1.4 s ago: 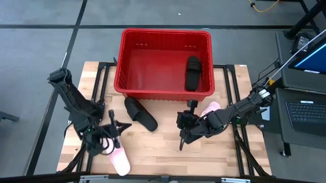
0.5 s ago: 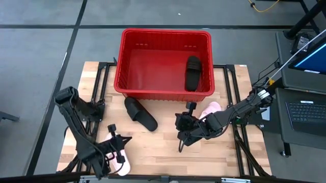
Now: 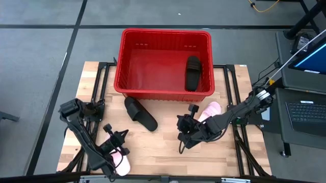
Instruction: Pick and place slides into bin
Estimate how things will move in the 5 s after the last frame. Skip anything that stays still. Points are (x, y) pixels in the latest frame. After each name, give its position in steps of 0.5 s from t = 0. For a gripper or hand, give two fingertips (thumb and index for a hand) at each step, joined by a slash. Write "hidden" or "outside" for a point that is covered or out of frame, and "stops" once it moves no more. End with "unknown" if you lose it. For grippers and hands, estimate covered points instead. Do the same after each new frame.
black slide sandal: (141, 114) (141, 114) (141, 114) (141, 114) (141, 114) (141, 114) (141, 114) (141, 114) (141, 114) (143, 122) (145, 129)
robot's left gripper: (128, 130)/(128, 130) (132, 127)/(133, 128) (129, 126)/(133, 129) (132, 125)/(137, 128) (133, 123)/(137, 126) (134, 124)/(137, 126) (133, 122)/(137, 124) (132, 117)/(136, 119) (132, 116)/(136, 117) (135, 120)/(135, 120) (137, 125)/(137, 125)
robot's right gripper: (177, 116)/(177, 116) (172, 123)/(172, 122) stops

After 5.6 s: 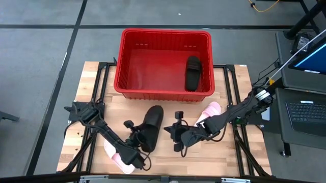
black slide sandal: (151, 129) (155, 125) (158, 122) (160, 120) (161, 119) stops
robot's left gripper: (146, 122)/(146, 122) (151, 118)/(151, 118) (154, 114)/(154, 114) (156, 112)/(156, 112) (156, 114)/(156, 114) (156, 114)/(156, 114) (156, 114)/(156, 114) (156, 114)/(156, 115) (156, 117)/(156, 117) (156, 118)/(156, 118) (156, 119)/(157, 120)
robot's right gripper: (164, 129)/(164, 129) (163, 131)/(163, 127) (160, 125)/(161, 119) (161, 124)/(161, 118) (162, 122)/(162, 116) (160, 122)/(160, 116) (159, 122)/(159, 116) (161, 117)/(162, 111) (163, 116)/(163, 112) (163, 114)/(163, 113) (163, 113)/(163, 112)

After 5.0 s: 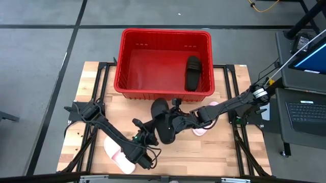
black slide sandal: (163, 120) (159, 126) (165, 109) (168, 82) (167, 67) (165, 64) (164, 64) (164, 67) (166, 67) (168, 64) (171, 59)
robot's left gripper: (156, 119)/(157, 120) (150, 122)/(150, 123) (135, 107)/(135, 107) (123, 91)/(123, 91) (121, 91)/(121, 91) (124, 97)/(124, 97) (125, 100)/(125, 100) (140, 109)/(140, 109) (147, 100)/(147, 100) (140, 91)/(140, 91) (140, 85)/(140, 85)
robot's right gripper: (163, 113)/(163, 112) (159, 116)/(159, 115) (165, 99)/(165, 98) (173, 70)/(173, 69) (169, 54)/(169, 53) (168, 51)/(168, 50) (167, 51)/(168, 50) (166, 55)/(166, 54) (169, 54)/(169, 54) (169, 51)/(169, 50) (173, 48)/(174, 48)

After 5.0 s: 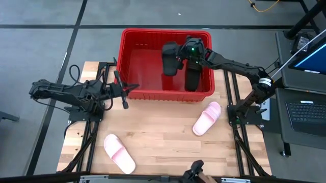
black slide sandal: (171, 59) (173, 60) (178, 65) (177, 67) stops
human hand: (196, 178)/(200, 173) (198, 177)/(202, 170) (200, 174)/(205, 167) (198, 172)/(204, 165) (197, 171)/(203, 164) (198, 170)/(204, 163) (198, 170)/(205, 162) (199, 171)/(205, 164) (201, 176)/(206, 169) outside outside
robot's left gripper: (140, 85)/(140, 85) (138, 81)/(138, 81) (137, 78)/(137, 78) (137, 77)/(137, 77) (137, 77)/(137, 77) (137, 77)/(137, 77) (137, 77)/(137, 77) (137, 77)/(137, 77) (137, 77)/(137, 77) (138, 81)/(138, 81) (134, 83)/(134, 83)
robot's right gripper: (173, 48)/(174, 48) (176, 50)/(176, 50) (181, 55)/(181, 55) (180, 59)/(180, 59) (180, 60)/(180, 59) (181, 61)/(181, 61) (181, 63)/(182, 61) (179, 63)/(181, 59) (180, 59)/(181, 55) (180, 60)/(180, 60) (178, 73)/(178, 73)

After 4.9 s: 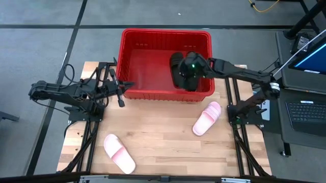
robot's left gripper: (135, 83)/(135, 83) (134, 83)/(134, 83) (135, 87)/(135, 87) (136, 87)/(136, 87) (136, 89)/(136, 89) (136, 89)/(136, 90) (136, 89)/(136, 89) (136, 90)/(136, 90) stops
robot's right gripper: (177, 70)/(177, 70) (186, 94)/(186, 94) (198, 106)/(198, 106) (207, 111)/(207, 111) (206, 121)/(206, 121) (210, 120)/(210, 120) (210, 121)/(211, 120) (210, 122)/(214, 120) (211, 122)/(215, 118) stops

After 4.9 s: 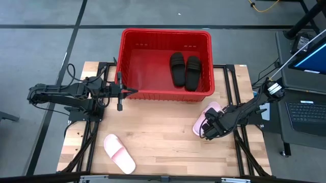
pink slide sandal: (207, 118) (204, 121) (201, 123) (198, 122) (189, 117) (178, 118) (172, 112) (172, 98) (172, 91) (171, 89) (171, 87)
robot's left gripper: (138, 91)/(138, 91) (138, 91)/(138, 91) (138, 91)/(138, 91) (141, 93)/(141, 93) (148, 96)/(148, 96) (152, 94)/(152, 94) (153, 91)/(153, 91) (160, 90)/(159, 95) (169, 84)/(169, 89) (172, 78)/(172, 84) (172, 76)/(172, 81)
robot's right gripper: (211, 120)/(215, 116) (213, 119)/(214, 118) (210, 122)/(210, 122) (206, 119)/(206, 119) (198, 112)/(198, 112) (187, 112)/(187, 112) (180, 104)/(180, 104) (179, 91)/(179, 91) (178, 84)/(178, 84) stops

